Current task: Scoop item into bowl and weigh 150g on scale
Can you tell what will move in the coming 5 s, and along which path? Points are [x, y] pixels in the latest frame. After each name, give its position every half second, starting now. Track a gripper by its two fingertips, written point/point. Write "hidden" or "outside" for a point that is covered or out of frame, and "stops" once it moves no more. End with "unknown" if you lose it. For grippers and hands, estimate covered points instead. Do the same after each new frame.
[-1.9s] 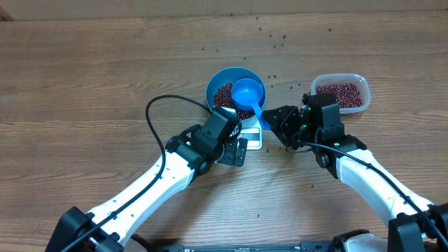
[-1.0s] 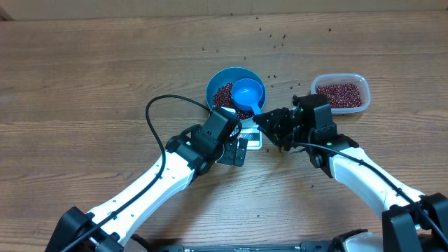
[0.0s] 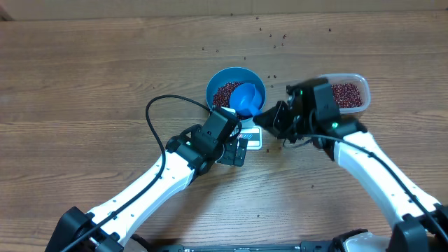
blue measuring scoop: [249, 103] [258, 78] [246, 89] [245, 95] [241, 100] [245, 91] [248, 83] [251, 79] [254, 76] [254, 71] [252, 65]
robot's right gripper: [257, 119]/[257, 119] [269, 99]/[269, 99] [261, 108]/[261, 108] [254, 114]/[255, 114] [253, 105]/[253, 105] [255, 106]/[255, 106] [263, 96]/[263, 96] [270, 93]/[270, 93] [271, 92]/[271, 92] [272, 85]/[272, 85] [268, 87]/[268, 87]

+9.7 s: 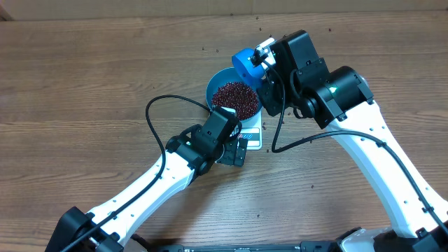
blue measuring scoop: [251, 69] [257, 65] [264, 62] [270, 59] [270, 59] [329, 59] [359, 72] [353, 93] [342, 99] stops
robot's right gripper: [267, 88]/[267, 88] [265, 89]/[266, 89] [282, 80]/[282, 80] [290, 77]/[290, 77] [290, 77]/[290, 77] [335, 69]/[335, 69] [374, 89]/[374, 89] [361, 95]/[371, 99] [348, 89]/[377, 100] stops

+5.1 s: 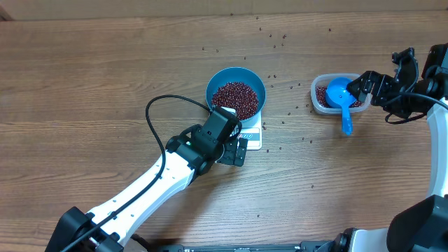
robot's left gripper: [209, 139]/[242, 147] [209, 139]/[242, 147] [209, 139]/[242, 147] [209, 139]/[242, 147] [209, 139]/[242, 147] [209, 139]/[242, 147] [209, 139]/[242, 147] [206, 144]/[239, 152] [191, 110]/[229, 115] [120, 133]/[162, 131] [108, 157]/[147, 159]
robot's right gripper: [349, 89]/[377, 100] [360, 89]/[401, 91] [352, 86]/[399, 82] [317, 119]/[353, 112] [312, 146]/[344, 142] [313, 144]/[348, 137] stops

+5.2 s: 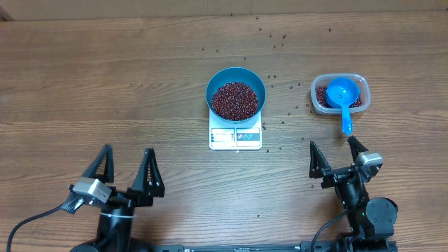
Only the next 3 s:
robot's left gripper: [110, 145]/[150, 148] [123, 137]/[161, 142] [123, 148]/[160, 146] stops

